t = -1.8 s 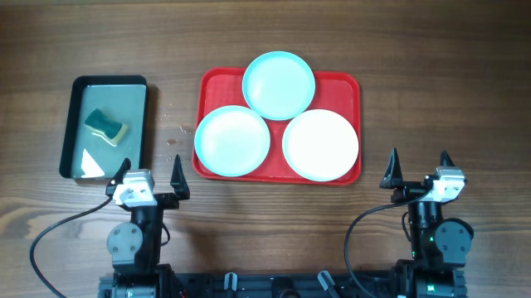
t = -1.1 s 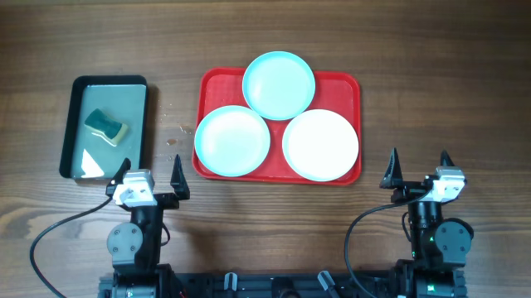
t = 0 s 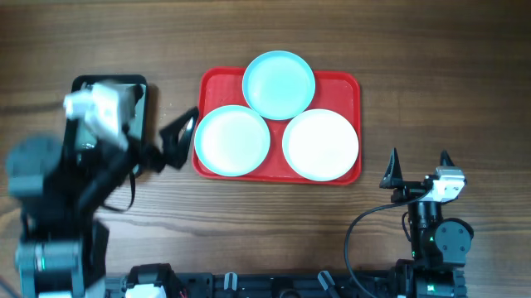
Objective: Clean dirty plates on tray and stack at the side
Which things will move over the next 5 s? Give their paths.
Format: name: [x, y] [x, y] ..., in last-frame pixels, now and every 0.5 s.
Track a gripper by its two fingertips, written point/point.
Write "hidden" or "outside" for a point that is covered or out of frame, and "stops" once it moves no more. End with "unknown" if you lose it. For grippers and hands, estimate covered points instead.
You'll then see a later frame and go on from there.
robot's left gripper: [144, 83]/[194, 103] [92, 66]/[139, 46] [62, 109]/[95, 76] [88, 135]/[115, 107] [89, 139]/[111, 111] [100, 128]/[105, 121] [96, 147]/[119, 118] [110, 141]/[122, 124] [122, 138]/[122, 137] [99, 136]/[115, 115] [90, 136]/[113, 108]

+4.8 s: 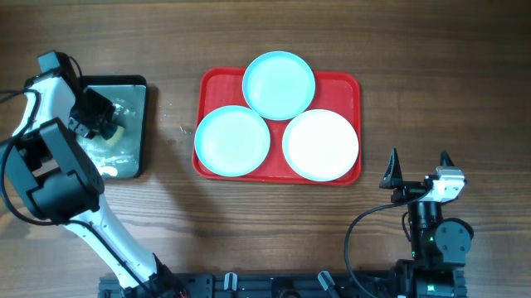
green and yellow sponge: [108, 129] [109, 131] [109, 129] [111, 129] [114, 128] [115, 129] [113, 127] [81, 84] [87, 86] [90, 84] [78, 74]
robot's left gripper: [99, 132]/[111, 117] [99, 120]/[100, 119] [101, 148]/[123, 120] [107, 139]/[127, 110] [112, 126]/[112, 125] [106, 115]/[106, 115] [93, 100]/[93, 100] [65, 71]/[66, 71] [96, 95]/[96, 95] [105, 105]/[105, 105] [85, 89]/[85, 89]

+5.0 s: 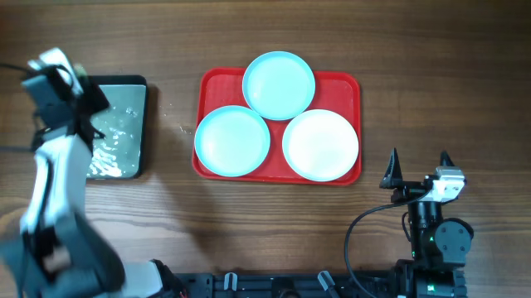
green and yellow sponge: [78, 74] [134, 98] [190, 121] [246, 144] stops
robot's left gripper: [85, 89]/[85, 89] [102, 39]/[103, 39] [241, 120]/[241, 120] [243, 144]/[255, 142] [197, 121]/[236, 110] [187, 125]/[227, 113] [183, 130]/[220, 116] [183, 130]/[220, 116] [185, 132]/[221, 119] [191, 135]/[229, 121] [206, 141]/[240, 130]
robot's right gripper: [395, 149]/[441, 152] [395, 149]/[441, 152] [395, 149]/[441, 152] [396, 149]/[444, 152] [388, 148]/[436, 140] [378, 130]/[425, 93] [326, 82]/[350, 76] [275, 105]/[284, 105] [262, 124]/[269, 123] [264, 129]/[270, 129] [269, 134]/[270, 134]

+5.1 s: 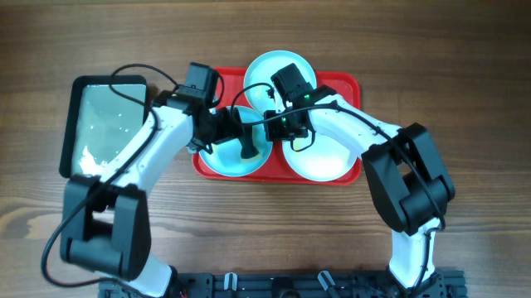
green and yellow sponge: [248, 142] [241, 143] [233, 144] [231, 141] [234, 135] [224, 136] [209, 143] [226, 144] [199, 147] [161, 128] [144, 134]
light blue plate: [235, 141] [235, 141] [235, 141] [235, 142] [235, 142] [234, 142] [232, 142] [234, 142] [232, 140] [238, 125] [229, 92]
robot's left gripper: [209, 142]/[242, 131] [235, 145]/[259, 140] [243, 142]/[243, 142] [205, 134]/[205, 134] [240, 131]/[240, 131] [229, 129]/[229, 129] [203, 132]/[203, 132] [227, 143]/[227, 143] [194, 142]/[195, 142] [145, 120]/[145, 120] [121, 130]/[121, 130]
robot's right gripper: [269, 134]/[270, 134] [269, 134]/[270, 134] [269, 134]/[270, 134] [270, 135]/[270, 135] [270, 135]/[270, 135] [270, 135]/[270, 135] [268, 136]/[268, 136] [268, 135]/[269, 135] [266, 136]/[266, 136] [275, 105]/[275, 104] [243, 60]/[244, 59]

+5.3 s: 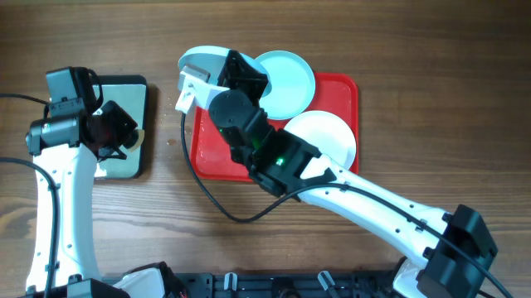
green and yellow sponge: [133, 137] [133, 137] [133, 137] [133, 137] [133, 137] [133, 137] [133, 137] [133, 137] [133, 137] [160, 130] [186, 123]
light blue plate: [222, 70] [231, 72] [222, 68] [234, 62] [341, 66] [413, 78] [402, 91] stops
mint green plate: [279, 84] [279, 84] [279, 84] [279, 84] [279, 84] [279, 84] [279, 84] [279, 84] [279, 84] [261, 106] [244, 128]
robot's left gripper: [121, 130]/[121, 130] [121, 130]/[121, 130] [121, 129]/[121, 129] [121, 129]/[121, 129] [121, 129]/[121, 129] [121, 129]/[121, 129] [121, 129]/[121, 129] [121, 129]/[121, 129] [121, 129]/[121, 129] [121, 129]/[121, 129] [167, 111]/[167, 111]
robot's right gripper: [233, 53]/[233, 52] [260, 58]/[260, 58] [237, 41]/[237, 41] [248, 61]/[248, 60] [427, 48]/[427, 48] [443, 93]/[445, 93] [396, 65]/[416, 77] [303, 78]/[326, 79] [305, 77]/[317, 78] [305, 85]/[305, 85] [272, 120]/[272, 120]

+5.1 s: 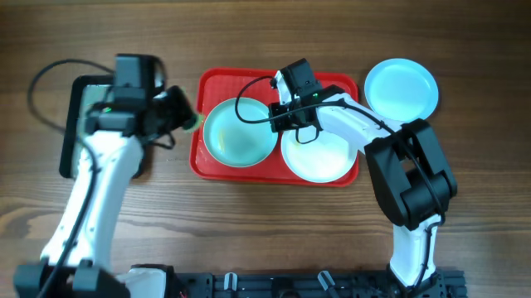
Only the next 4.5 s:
green and yellow sponge: [192, 122] [242, 129] [217, 143] [245, 121] [220, 120] [162, 105] [118, 135] [119, 135] [119, 134] [121, 130]
mint green plate: [241, 132] [241, 129] [240, 128] [240, 127] [240, 123] [239, 99] [229, 73] [243, 77] [271, 73] [385, 51]
robot's left gripper: [184, 108]/[184, 108] [239, 123]/[239, 123] [210, 136]/[210, 136] [241, 109]/[241, 109] [206, 118]/[206, 118] [137, 103]/[137, 103] [105, 129]/[105, 128] [106, 128]/[106, 128] [106, 126]/[106, 126] [109, 123]/[109, 123]
robot's right gripper: [272, 121]/[272, 121] [273, 120]/[273, 120] [272, 120]/[273, 120] [273, 119]/[273, 119] [269, 119]/[269, 119] [276, 79]/[276, 79] [227, 42]/[227, 42] [250, 54]/[250, 54] [259, 61]/[259, 61] [421, 44]/[422, 44]

